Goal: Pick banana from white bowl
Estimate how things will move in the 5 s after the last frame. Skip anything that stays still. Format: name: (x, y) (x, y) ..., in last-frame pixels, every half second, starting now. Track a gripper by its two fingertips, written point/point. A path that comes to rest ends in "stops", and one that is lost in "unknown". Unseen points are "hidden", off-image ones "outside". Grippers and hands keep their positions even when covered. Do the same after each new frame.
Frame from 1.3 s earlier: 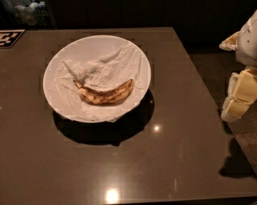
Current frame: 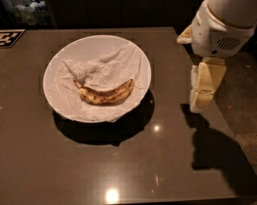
robot gripper: (196, 111)/(178, 41) (190, 110)/(174, 40) (169, 107)/(154, 39) (151, 103)/(135, 38) (143, 101)/(129, 38) (129, 99)/(120, 41) (120, 99)/(112, 46) (115, 99)/(110, 51) (113, 100)/(109, 58) (112, 103)/(108, 65) (111, 107)/(107, 73)

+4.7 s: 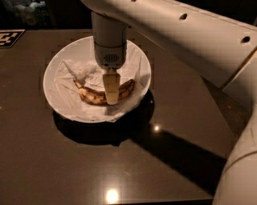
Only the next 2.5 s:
brown spotted banana: (105, 95) (105, 95) (104, 95) (106, 94) (115, 91) (120, 89)
robot gripper: (112, 104)/(108, 67) (111, 108)/(107, 77) (110, 106)/(108, 85) (113, 104)/(111, 89) (124, 103)/(121, 86) (133, 104)/(129, 84)

